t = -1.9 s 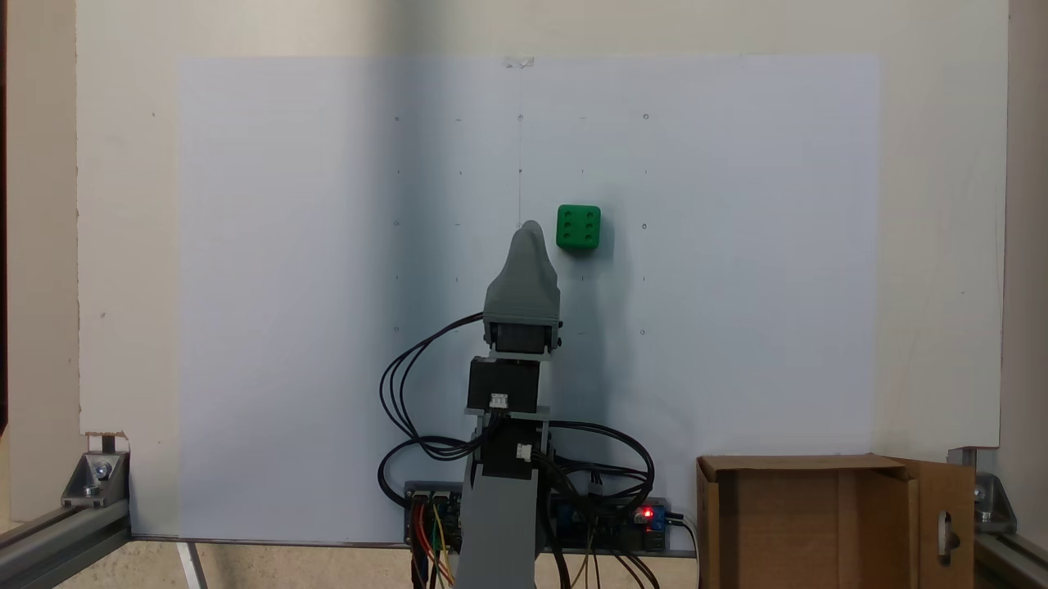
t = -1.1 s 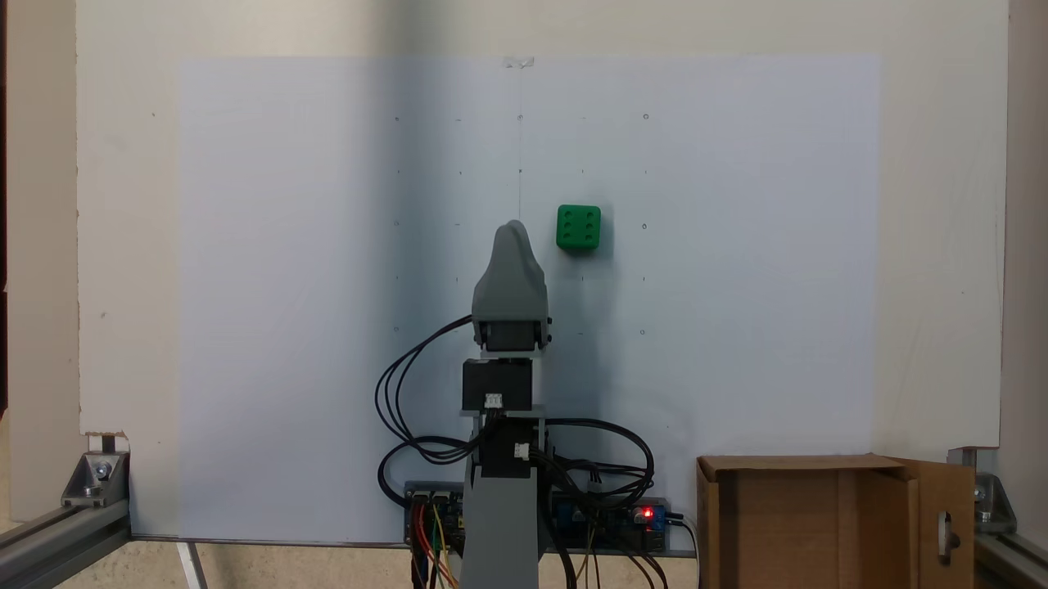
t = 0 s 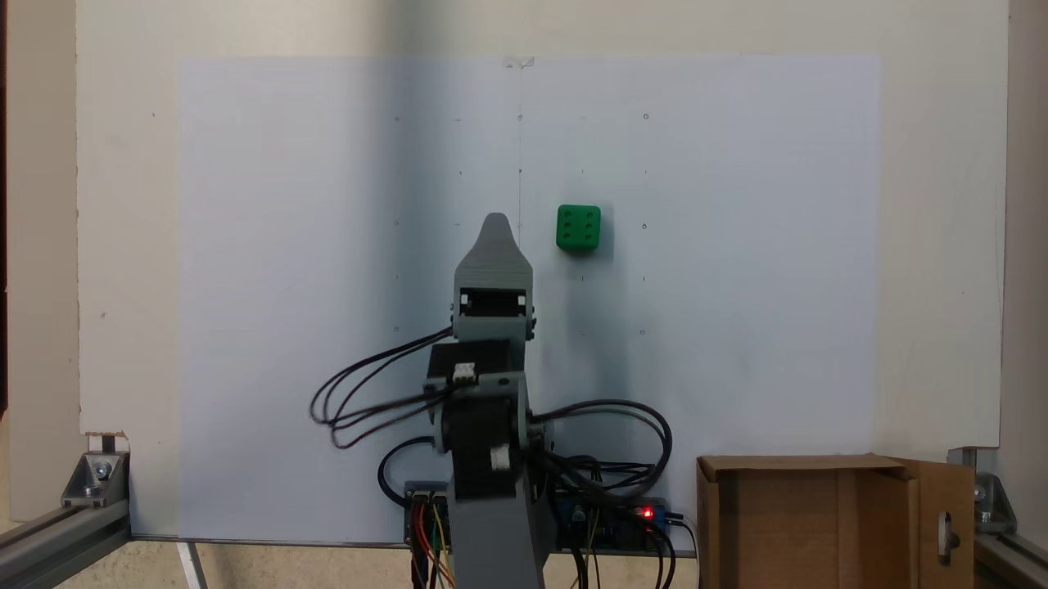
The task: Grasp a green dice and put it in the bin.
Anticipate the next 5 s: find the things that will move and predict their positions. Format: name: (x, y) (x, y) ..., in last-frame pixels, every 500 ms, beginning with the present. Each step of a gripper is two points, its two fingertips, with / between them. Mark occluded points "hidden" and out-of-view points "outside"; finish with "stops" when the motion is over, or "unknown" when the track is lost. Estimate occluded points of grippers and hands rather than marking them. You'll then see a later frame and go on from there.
gripper: (493, 213)/(490, 273) (543, 235)/(524, 298) (577, 219)/(548, 283) (621, 242)/(591, 308) (602, 236)/(587, 307) (578, 220)/(572, 290) (575, 194)/(570, 263) (581, 190)/(571, 258) (570, 188)/(561, 254) (574, 178)/(565, 242) (577, 180)/(567, 243)

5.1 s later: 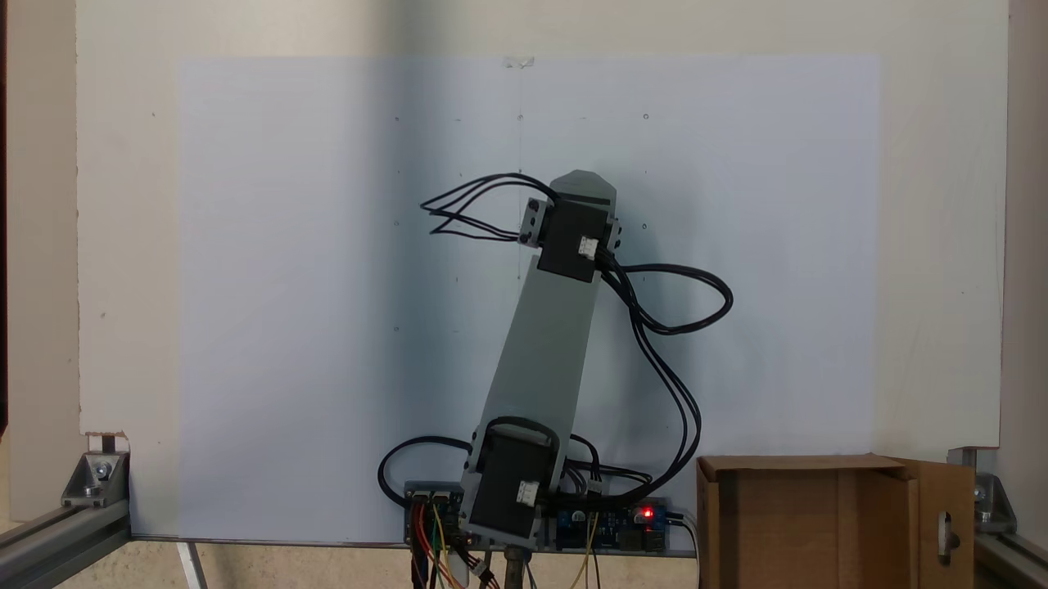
green dice: hidden hidden hidden hidden hidden hidden hidden (764, 391) (788, 439) (811, 488) hidden
gripper: (578, 184)/(568, 246) (577, 189)/(567, 249) (583, 183)/(572, 243) (578, 210)/(573, 240) (573, 216)/(568, 247) (579, 176)/(573, 213) (679, 230)/(660, 263) (809, 409)/(773, 427) (855, 510)/(815, 514) (850, 543)/(808, 543) (907, 551)/(826, 550)

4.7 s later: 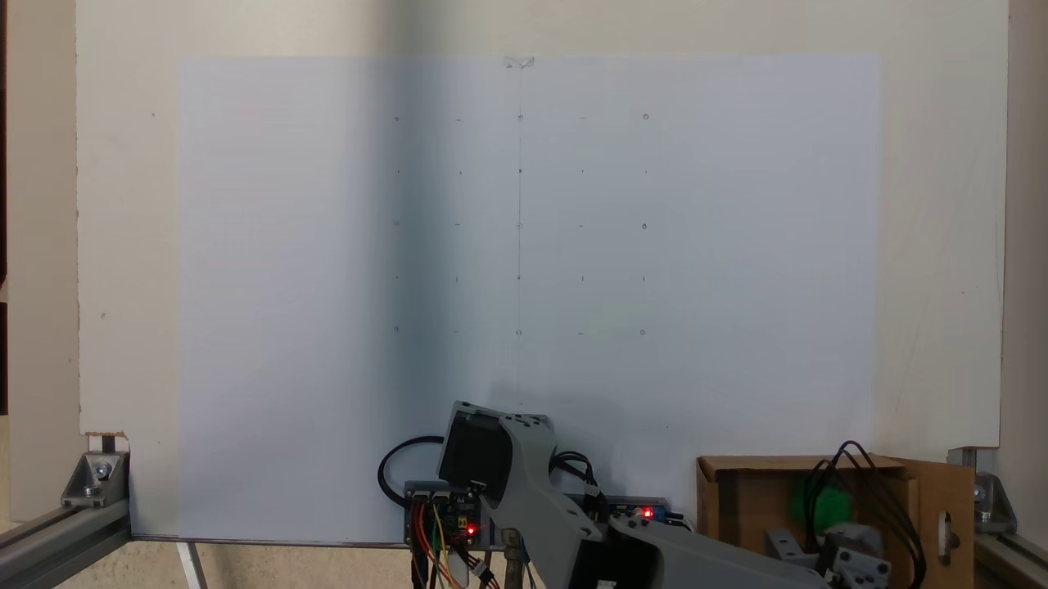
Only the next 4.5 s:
gripper: (881, 541)/(807, 542) (930, 548)/(844, 547) (939, 362)/(858, 401) (717, 96)/(694, 175) (546, 30)/(556, 110) (524, 86)/(536, 150) (531, 108)/(537, 156) (535, 149)/(530, 176) (528, 208)/(525, 229) (521, 228)/(519, 235)

